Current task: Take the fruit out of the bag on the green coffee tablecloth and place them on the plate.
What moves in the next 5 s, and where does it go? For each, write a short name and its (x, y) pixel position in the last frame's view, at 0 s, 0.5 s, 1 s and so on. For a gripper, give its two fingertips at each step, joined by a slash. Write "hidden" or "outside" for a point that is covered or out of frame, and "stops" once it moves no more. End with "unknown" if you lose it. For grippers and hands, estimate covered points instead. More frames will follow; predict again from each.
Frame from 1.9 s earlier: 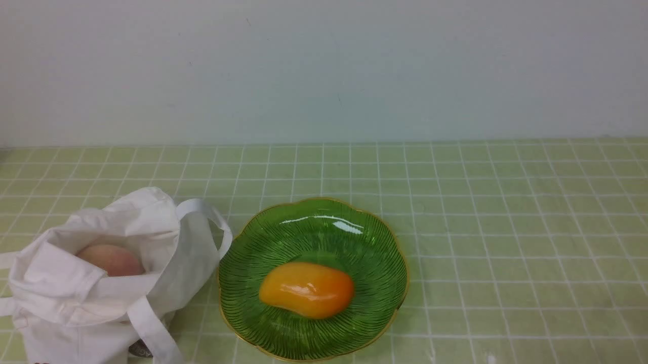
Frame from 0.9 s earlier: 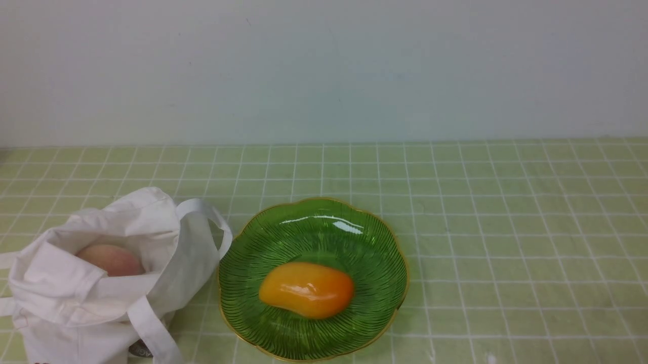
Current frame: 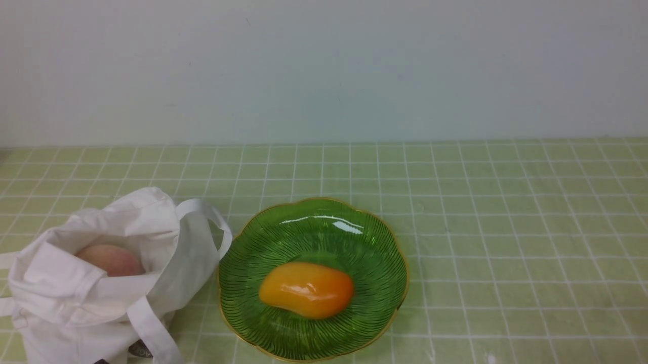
pink peach: (110, 269) (110, 269) (110, 269) (110, 270) (106, 270) (98, 267) (95, 263) (96, 257) (97, 252) (97, 256) (101, 266)
robot's left gripper: outside (110, 337)/(110, 337) (51, 257)/(57, 257) (82, 219)/(123, 224) (88, 256)/(127, 267) (77, 254)/(116, 268) (70, 248)/(120, 269) (64, 236)/(115, 258) (68, 240)/(112, 261) (63, 244)/(108, 265) (78, 271)/(125, 291)

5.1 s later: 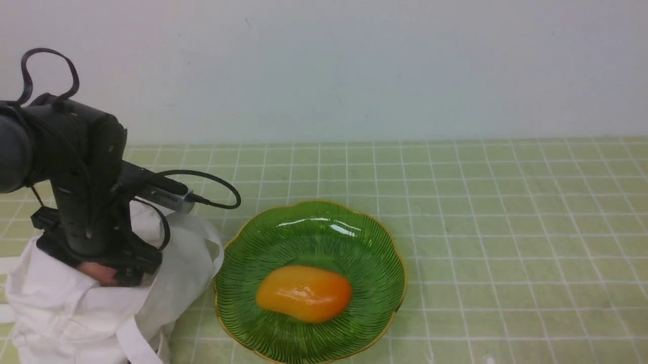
pink peach: (101, 268) (60, 248) (29, 228) (108, 213) (281, 220) (319, 242) (322, 243) (325, 236) (331, 245) (336, 275) (341, 267)
white cloth bag: (106, 290) (94, 294) (82, 314) (86, 327) stops
orange mango: (304, 293) (304, 293) (304, 293) (304, 293) (304, 293) (301, 299) (302, 300) (303, 299) (293, 305) (282, 311) (295, 296)
robot's left gripper: (80, 269)/(127, 289) (36, 234)/(94, 256) outside/(45, 219) (78, 193)/(141, 198) (280, 209)/(329, 217) (302, 232)/(346, 238) (301, 229)/(348, 241) (301, 234)/(348, 246) (310, 232)/(356, 246) (291, 233)/(337, 252) (290, 186)/(294, 188)

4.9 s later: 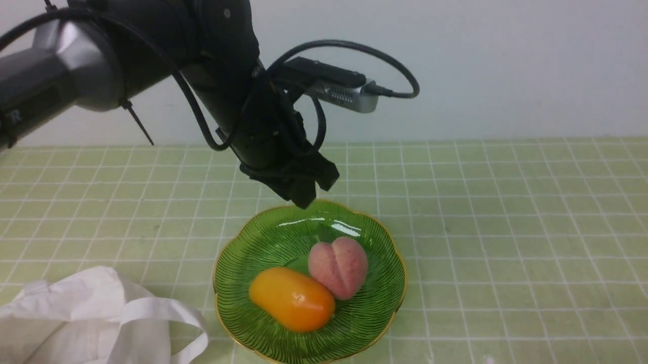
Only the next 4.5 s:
pink peach: (337, 268) (354, 261) (350, 269) stops
orange mango: (293, 298) (305, 285) (295, 292) (297, 291) stops
robot's left gripper: (295, 200)/(311, 209) (253, 157)/(253, 157) (157, 275)/(157, 275) (145, 302)/(145, 302) (144, 312)/(144, 312) (54, 346)/(54, 346) outside stops

